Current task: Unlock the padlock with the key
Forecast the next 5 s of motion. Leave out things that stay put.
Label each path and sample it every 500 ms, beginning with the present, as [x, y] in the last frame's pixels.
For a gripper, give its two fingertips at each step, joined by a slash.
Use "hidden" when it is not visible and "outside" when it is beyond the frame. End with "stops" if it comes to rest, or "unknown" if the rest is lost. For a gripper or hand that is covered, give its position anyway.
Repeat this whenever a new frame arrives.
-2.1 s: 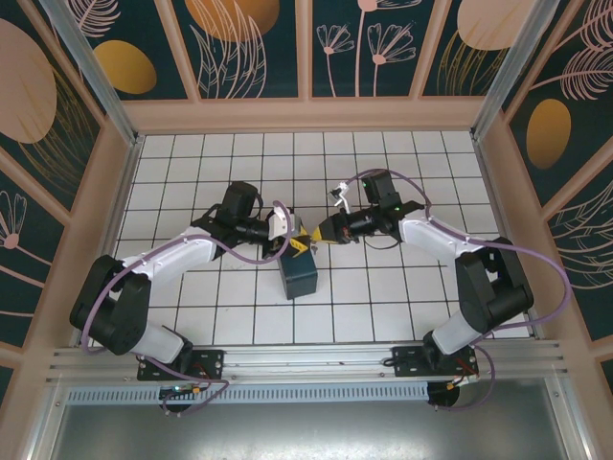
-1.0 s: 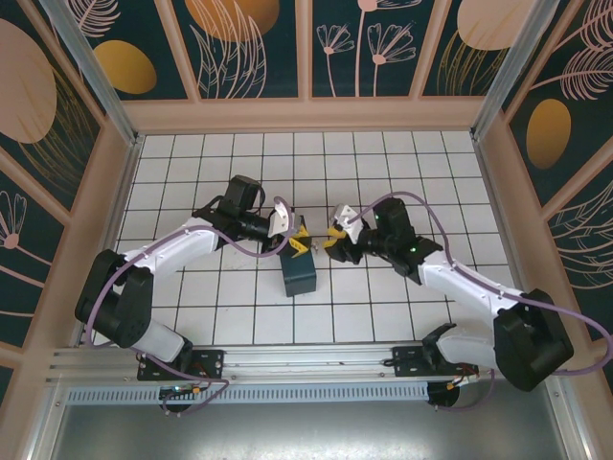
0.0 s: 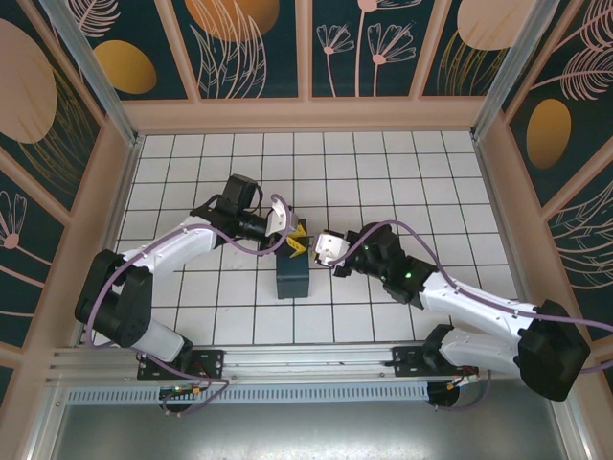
dark teal box: [292, 259] [291, 258] [289, 257] [288, 259] [287, 259] [285, 258] [284, 258] [281, 258] [277, 257] stops
small black padlock: [304, 242] [302, 242] [301, 242] [301, 243] [298, 246] [295, 251] [288, 253] [283, 251] [281, 246] [279, 244] [275, 243]
silver key: [313, 244] [312, 244] [310, 244] [310, 245] [308, 250] [305, 255] [298, 259] [293, 257] [291, 252] stops
robot's left gripper: [305, 238]/[304, 246] [305, 238]/[304, 246] [304, 239]/[304, 246] [302, 239]/[301, 247] [302, 224]/[301, 249] [272, 215]/[281, 234] [245, 188]/[263, 196] [240, 191]/[257, 195] [241, 193]/[257, 197] [238, 211]/[252, 213] [249, 217]/[260, 219]
robot's right gripper: [314, 249]/[317, 238] [314, 248]/[317, 239] [313, 247]/[315, 240] [312, 245]/[312, 244] [309, 257]/[309, 257] [311, 253]/[316, 241] [289, 260]/[294, 242] [288, 257]/[292, 246] [287, 244]/[289, 242] [286, 240]/[287, 239] [280, 240]/[280, 240]

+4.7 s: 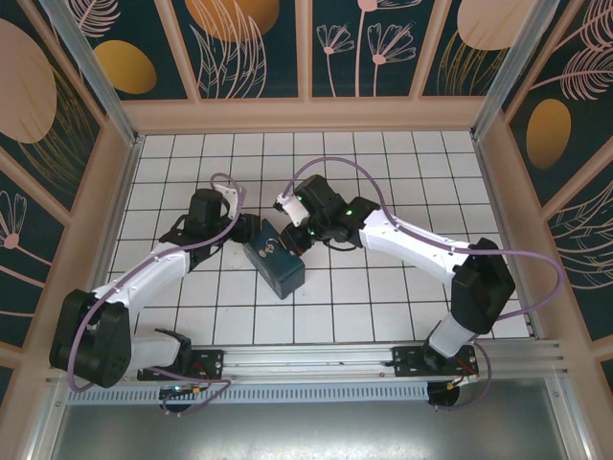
dark teal box: [274, 258] [272, 261] [273, 262] [274, 262] [279, 275] [285, 290] [297, 293] [315, 260] [317, 245] [307, 241] [294, 237]
small black padlock: [278, 243] [274, 243] [314, 250] [354, 257] [362, 259] stops
silver key: [289, 250] [284, 253] [318, 261] [352, 270] [358, 272] stops
robot's left gripper: [244, 218]/[258, 220] [252, 218]/[262, 220] [253, 218]/[265, 220] [241, 209]/[256, 210] [246, 252]/[257, 247] [238, 253]/[250, 246] [261, 295]/[269, 290] [295, 244]/[306, 238] [295, 207]/[305, 201] [301, 214]/[309, 209] [265, 204]/[275, 199]
robot's right gripper: [284, 240]/[285, 240] [279, 240]/[279, 240] [292, 231]/[292, 231] [356, 250]/[362, 250] [300, 253]/[301, 253] [311, 250]/[311, 250] [316, 262]/[317, 263] [333, 250]/[335, 250] [338, 248]/[339, 248] [310, 248]/[311, 248] [305, 244]/[306, 245]

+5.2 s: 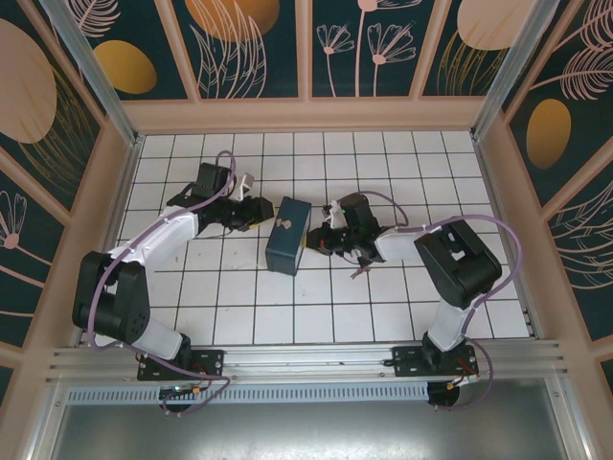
dark teal box: [288, 236] [267, 219] [253, 219] [233, 223] [231, 224] [234, 224] [238, 221] [238, 216] stops
robot's left gripper: [266, 219]/[275, 214] [268, 205]/[278, 201] [276, 192]/[285, 188] [260, 179]/[269, 173] [186, 192]/[198, 183] [225, 220]/[232, 212] [248, 208]/[255, 201] [258, 198]/[266, 191] [213, 177]/[240, 167] [169, 215]/[202, 209] [165, 212]/[199, 207]
robot's right gripper: [303, 244]/[304, 244] [282, 224]/[282, 224] [290, 215]/[292, 216] [295, 212]/[297, 213] [276, 206]/[278, 206] [254, 224]/[255, 224] [256, 233]/[257, 234] [284, 222]/[287, 222] [333, 199]/[361, 199] [410, 206]/[442, 214] [411, 214]/[444, 219]

